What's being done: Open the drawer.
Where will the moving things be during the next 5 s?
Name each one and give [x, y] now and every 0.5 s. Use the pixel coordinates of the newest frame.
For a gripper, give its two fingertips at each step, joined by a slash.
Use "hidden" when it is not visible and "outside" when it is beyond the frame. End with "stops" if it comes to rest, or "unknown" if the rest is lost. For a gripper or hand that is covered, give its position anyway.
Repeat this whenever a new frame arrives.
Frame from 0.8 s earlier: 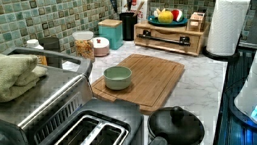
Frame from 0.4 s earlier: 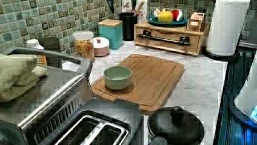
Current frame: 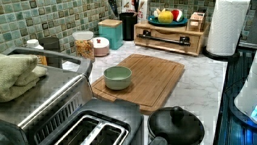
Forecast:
wooden drawer with black handle: [167, 39] [167, 39] [167, 39] [167, 39] [167, 39] [167, 39] [167, 39] [167, 39] [167, 39] [166, 40] [160, 46]
robot gripper: [117, 17]/[136, 12] [118, 20]/[132, 15] [129, 23]/[140, 16] [144, 23]/[153, 17] [154, 29]/[162, 22] [155, 38]/[164, 29] [157, 48]/[164, 38] [156, 52]/[163, 42] [154, 52]/[161, 42] [148, 51]/[160, 43] [137, 61]/[150, 53]

